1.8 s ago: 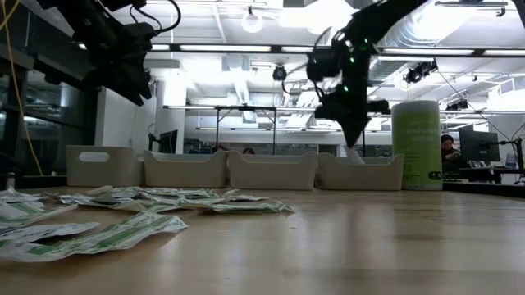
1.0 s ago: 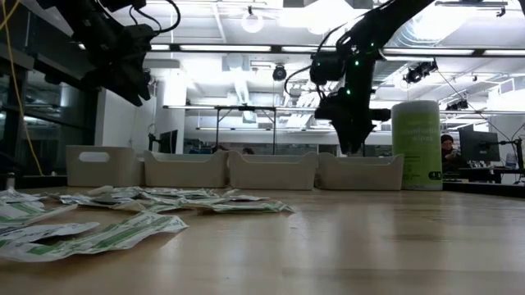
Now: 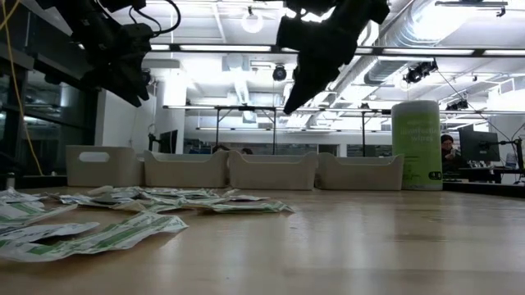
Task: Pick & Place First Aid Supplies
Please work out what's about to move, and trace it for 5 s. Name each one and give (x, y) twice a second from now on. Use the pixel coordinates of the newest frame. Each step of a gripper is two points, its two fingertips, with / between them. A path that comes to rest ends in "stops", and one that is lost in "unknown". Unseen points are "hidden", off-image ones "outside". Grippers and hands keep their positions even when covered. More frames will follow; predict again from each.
robot's left gripper: (140, 106)/(147, 100) (134, 108)/(141, 102) (132, 109)/(139, 103) (129, 111)/(135, 105) stops
robot's right gripper: (289, 109)/(287, 113) (268, 134)/(264, 136) (249, 159)/(264, 172) (245, 171)/(263, 183) (241, 166)/(259, 178) (240, 143)/(259, 150) (252, 171)/(272, 176) (244, 185)/(265, 191) (246, 210)/(268, 214) (262, 221)/(275, 220) (268, 223)/(270, 223)

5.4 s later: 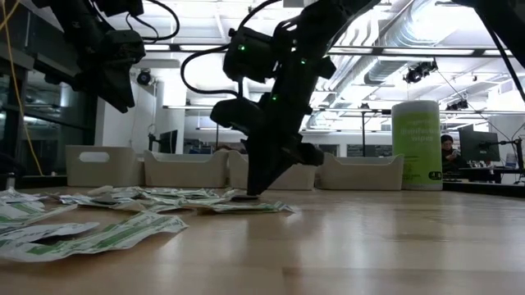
small white wipe packet: (245, 197) (251, 162) (240, 98) (233, 53) (227, 17) (221, 7) (215, 10) (213, 9) (212, 14) (177, 55) (132, 94)
robot's left gripper: (126, 112)/(132, 107) (126, 112)/(132, 107) (162, 89)/(167, 81) (198, 45)/(200, 33) (207, 18)/(209, 5) (210, 15)/(210, 2) (211, 13)/(212, 2) (211, 8)/(212, 8) (210, 14)/(210, 14) (178, 50)/(178, 50) (127, 94)/(127, 94)
robot's right gripper: (257, 204)/(257, 204) (262, 163)/(262, 163) (248, 101)/(248, 101) (238, 49)/(238, 49) (233, 16)/(234, 16) (227, 5)/(227, 5) (221, 9)/(221, 9) (219, 7)/(219, 7) (219, 1)/(227, 7) outside/(258, 9) (254, 10)/(266, 18)

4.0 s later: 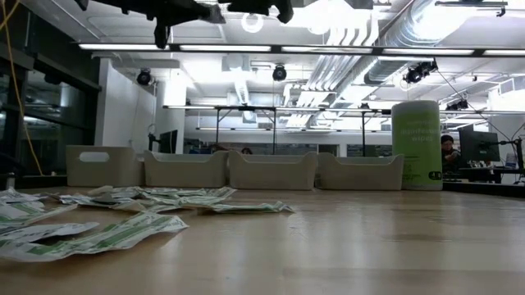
small white wipe packet: (212, 14) (177, 55) (132, 94) (115, 121) (108, 135) hidden hidden hidden hidden hidden hidden
robot's left gripper: (210, 14)/(210, 14) (178, 50)/(178, 50) (127, 94)/(127, 94) (117, 118)/(117, 118) (107, 133)/(107, 133) (100, 136)/(109, 138) (128, 121)/(137, 121) (143, 98)/(150, 96) (149, 85)/(155, 81) (157, 84)/(160, 77) (155, 85)/(158, 78)
robot's right gripper: (219, 1)/(227, 7) outside/(258, 9) (254, 10)/(266, 18) (254, 12)/(266, 20) (253, 13)/(265, 21) (253, 14)/(265, 23) (257, 27)/(269, 37) (261, 45)/(274, 57) (274, 78)/(292, 91) (291, 140)/(316, 149) (277, 186)/(305, 193)

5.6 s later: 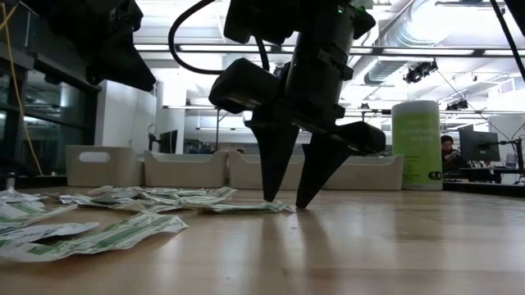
green and white wrapped bandage: (249, 207) (254, 205) (262, 203) (277, 168) (299, 141) (327, 118) (349, 121) (352, 134) (349, 146) hidden hidden
green and white wrapped bandage: (242, 206) (256, 206) (264, 206) (262, 204) stops
robot's right gripper: (287, 232)/(316, 235) (309, 236)/(320, 235) (321, 224)/(321, 224) (311, 155)/(311, 155) (319, 130)/(319, 130) (343, 107)/(343, 107) (364, 109)/(364, 109) (365, 123)/(365, 123) (358, 137)/(358, 137) (354, 132)/(361, 132) (328, 113)/(335, 116)

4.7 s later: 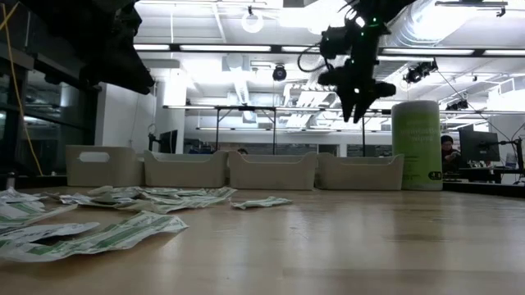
green and white wrapped bandage: (261, 202) (261, 202) (261, 202) (261, 202) (261, 203) (269, 200) (288, 185) (334, 127) (344, 133) (334, 141) (343, 162)
robot's right gripper: (348, 123)/(355, 124) (311, 102)/(318, 106) (272, 101)/(281, 110) (265, 168)/(281, 174) (271, 205)/(288, 204) (290, 227)/(298, 225) (312, 200)/(312, 200) (347, 124)/(347, 124) (349, 129)/(349, 129) (336, 135)/(336, 135) (347, 156)/(347, 156)

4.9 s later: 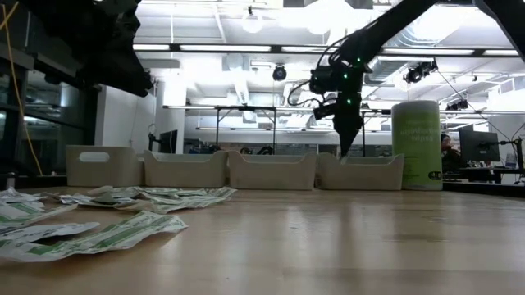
robot's left gripper: (147, 94)/(152, 87) (148, 93)/(153, 87) (148, 94)/(153, 87) (147, 94)/(152, 87) (144, 94)/(146, 88) (132, 103)/(133, 97) (127, 106)/(128, 100) stops
robot's right gripper: (346, 154)/(346, 154) (349, 160)/(350, 159) (348, 145)/(352, 144) (315, 118)/(321, 124) (262, 98)/(271, 107) (236, 137)/(250, 147) (225, 169)/(239, 178) (226, 174)/(240, 182) (220, 185)/(233, 193) (217, 193)/(227, 199) (228, 194)/(229, 194)

